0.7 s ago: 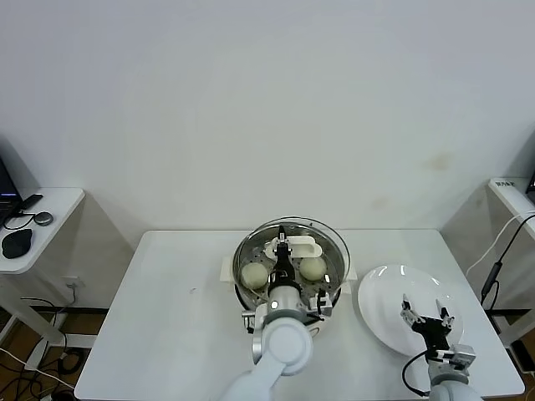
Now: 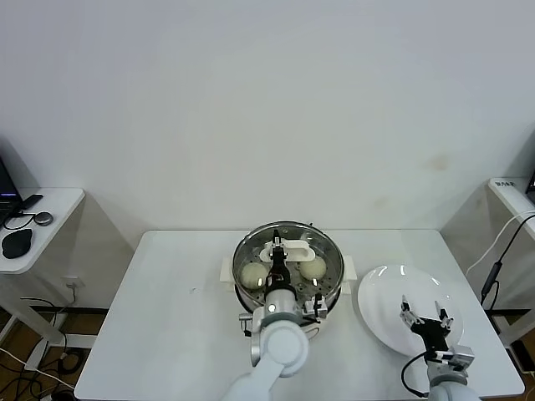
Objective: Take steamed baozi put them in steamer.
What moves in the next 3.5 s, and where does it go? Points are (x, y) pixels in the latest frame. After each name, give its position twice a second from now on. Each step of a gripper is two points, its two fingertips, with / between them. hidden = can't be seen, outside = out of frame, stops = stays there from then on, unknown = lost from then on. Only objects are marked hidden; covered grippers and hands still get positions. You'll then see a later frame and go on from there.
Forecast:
robot's left gripper: (279, 228)/(279, 231) (281, 231)/(281, 234) (284, 232)/(285, 236) (287, 231)/(289, 250) (276, 236)/(282, 263) (202, 221)/(226, 246) (167, 279)/(204, 292) (153, 320)/(192, 327)
robot's right gripper: (433, 299)/(401, 293) (432, 299)/(400, 293) (433, 299)/(401, 293) (435, 300)/(403, 293) (435, 299)/(403, 293) (420, 290)/(387, 288) (403, 301)/(369, 302) (404, 313)/(369, 316)

